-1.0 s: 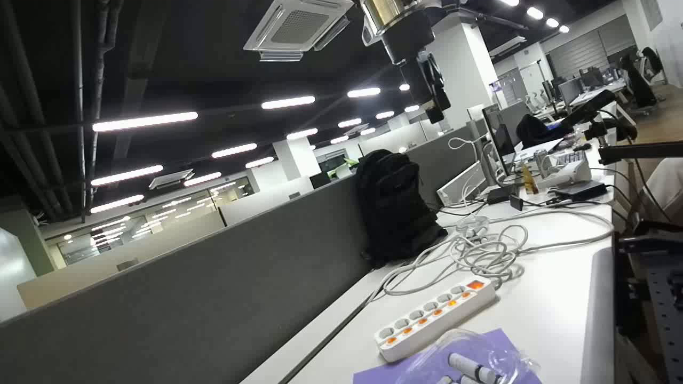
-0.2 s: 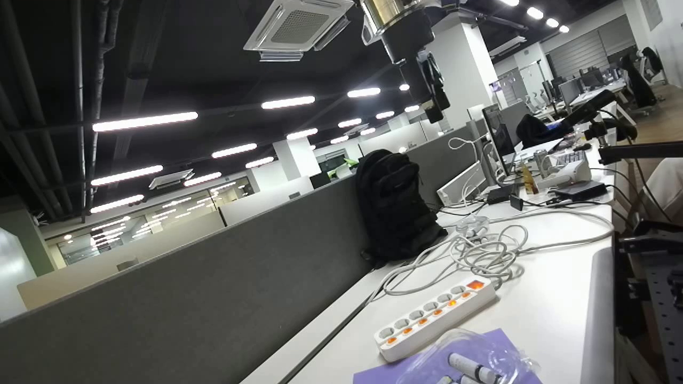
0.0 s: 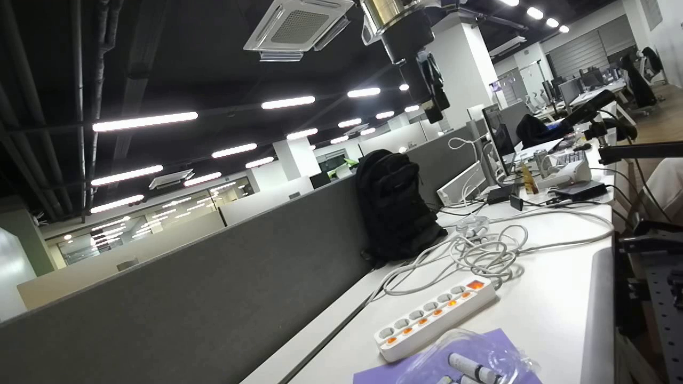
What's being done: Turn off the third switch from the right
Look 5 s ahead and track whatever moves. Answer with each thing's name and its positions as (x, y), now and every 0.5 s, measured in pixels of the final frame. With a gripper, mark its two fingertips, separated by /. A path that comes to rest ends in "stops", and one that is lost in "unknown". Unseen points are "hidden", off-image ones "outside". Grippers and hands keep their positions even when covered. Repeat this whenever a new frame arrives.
gripper: (442, 110)/(436, 121) (435, 136)/(424, 149) (429, 174)/(415, 188) (429, 209)/(422, 217) (441, 231)/(441, 231) (441, 234)/(441, 234) (450, 256)/(449, 257) (452, 276)/(452, 277) (453, 287)/(452, 287) (455, 290)/(454, 291) (457, 296)/(457, 296)

